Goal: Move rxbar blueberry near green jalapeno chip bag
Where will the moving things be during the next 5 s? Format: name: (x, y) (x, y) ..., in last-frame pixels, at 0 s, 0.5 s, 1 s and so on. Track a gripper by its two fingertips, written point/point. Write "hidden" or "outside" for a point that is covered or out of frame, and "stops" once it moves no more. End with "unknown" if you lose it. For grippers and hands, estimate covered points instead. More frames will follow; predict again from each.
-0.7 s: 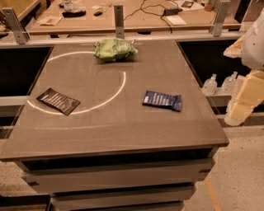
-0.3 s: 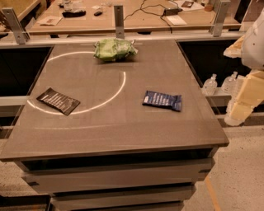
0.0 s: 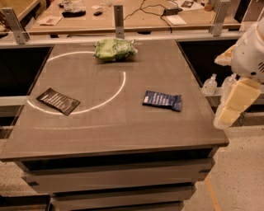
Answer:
robot gripper: (219, 126)/(216, 61) (207, 129)/(206, 69) (199, 129)/(202, 73) (194, 127)/(201, 74) (189, 124)/(198, 72) (183, 121)/(194, 70) (179, 121)/(187, 72) (175, 122)/(180, 75) (171, 123)/(175, 77) (167, 122)/(174, 80) (164, 122)/(174, 83)

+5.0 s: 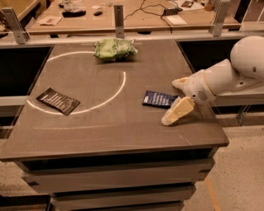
blue rxbar blueberry bar: (162, 101) (162, 101) (162, 101) (162, 100) (163, 96) (159, 89) (154, 83) (148, 76) (141, 66) (133, 62) (127, 60)
robot gripper: (164, 122)/(174, 83) (164, 120)/(174, 83) (163, 116)/(173, 84) (163, 109)/(171, 86) (165, 100)/(169, 88) (161, 94)/(165, 82) (156, 87)/(161, 76) (151, 80)/(156, 69) (144, 70)/(150, 61) (136, 67)/(142, 58) (129, 66)/(135, 57)

